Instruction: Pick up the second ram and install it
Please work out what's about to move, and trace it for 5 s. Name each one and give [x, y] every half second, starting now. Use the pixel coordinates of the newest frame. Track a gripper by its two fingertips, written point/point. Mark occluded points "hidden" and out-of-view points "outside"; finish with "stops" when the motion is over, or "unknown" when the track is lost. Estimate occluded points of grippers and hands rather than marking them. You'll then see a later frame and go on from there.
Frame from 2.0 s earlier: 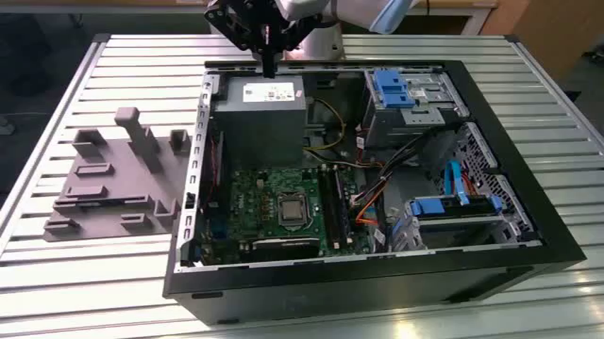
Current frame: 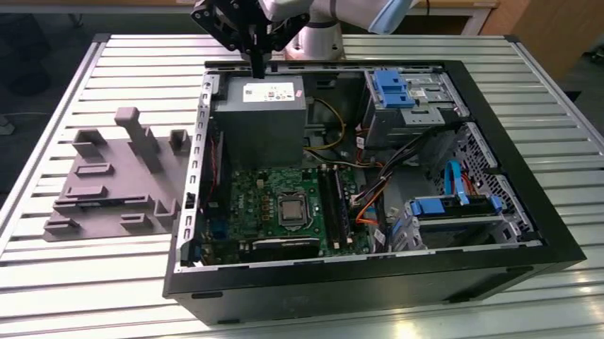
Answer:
gripper: [258, 82]/[257, 82] [253, 82]/[252, 82] [248, 82]/[248, 82] [245, 83]/[244, 83] [241, 83]/[240, 83] [240, 83]/[239, 83] [239, 83]/[239, 83] stops

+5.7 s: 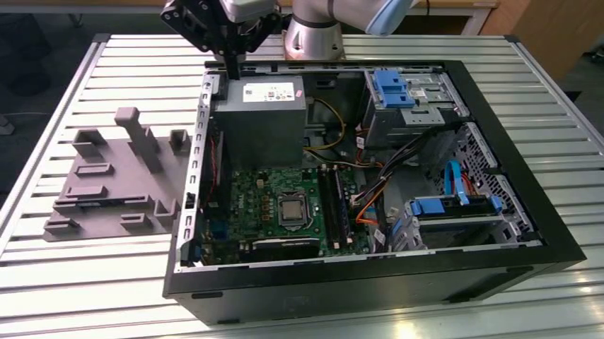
gripper: [233, 84]/[233, 84] [233, 84]/[232, 84] [232, 84]/[232, 84] [231, 84]/[231, 84] [230, 84]/[230, 84] [229, 84]/[229, 84] [228, 84]/[228, 84] [227, 84]/[227, 84] [225, 86]/[225, 86] [221, 88]/[221, 88] [214, 90]/[214, 90]

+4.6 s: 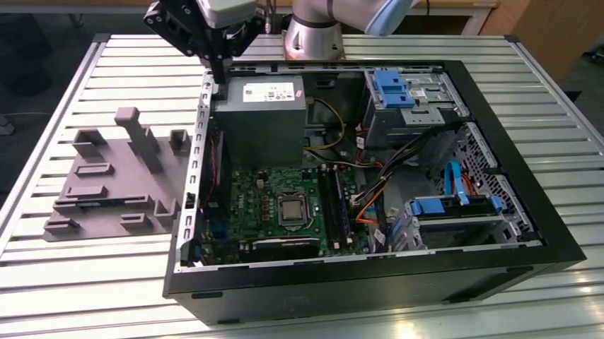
gripper: [220, 89]/[220, 89] [213, 90]/[212, 90] [206, 91]/[206, 91] [200, 92]/[199, 92] [194, 93]/[194, 93] [189, 95]/[189, 95] [183, 97]/[183, 97] [182, 97]/[181, 97] [179, 97]/[179, 97] [172, 98]/[172, 98] [167, 98]/[166, 98]

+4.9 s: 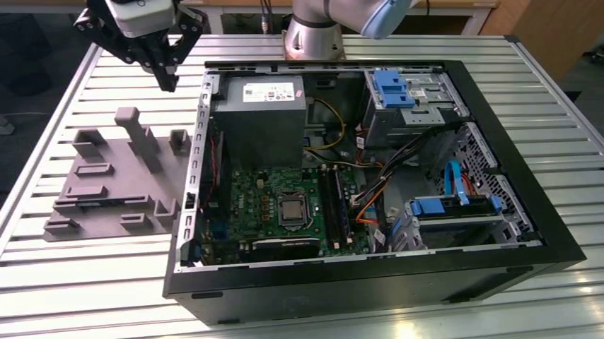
gripper: [168, 98]/[167, 98] [164, 99]/[163, 99] [160, 99]/[160, 99] [157, 99]/[156, 99] [152, 100]/[152, 100] [148, 100]/[147, 100] [144, 100]/[144, 100] [141, 101]/[141, 101] [140, 101]/[139, 101] stops

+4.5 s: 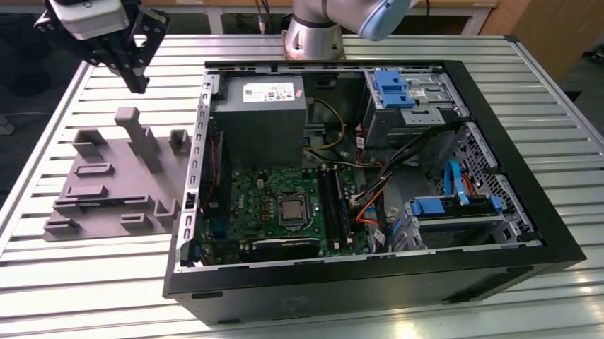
gripper: [138, 101]/[137, 101] [135, 101]/[135, 101] [131, 101]/[131, 102] [128, 102]/[127, 102] [121, 103]/[121, 103] [115, 104]/[115, 104] [110, 106]/[109, 106] [104, 109]/[104, 109] [100, 112]/[99, 112] stops

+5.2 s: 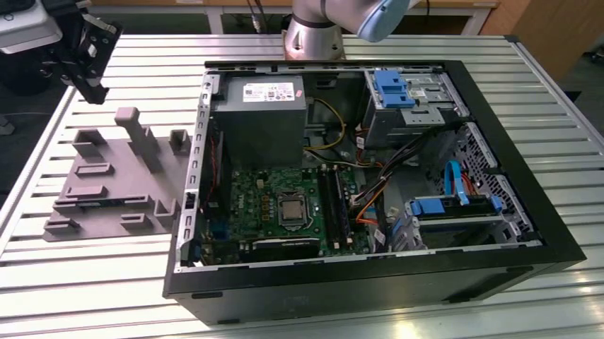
gripper: [97, 113]/[96, 113] [94, 114]/[93, 114] [88, 115]/[87, 115] [82, 116]/[81, 116] [78, 118]/[78, 118] [73, 120]/[73, 120] [63, 123]/[63, 123] [55, 127]/[55, 127] [48, 134]/[47, 134] stops

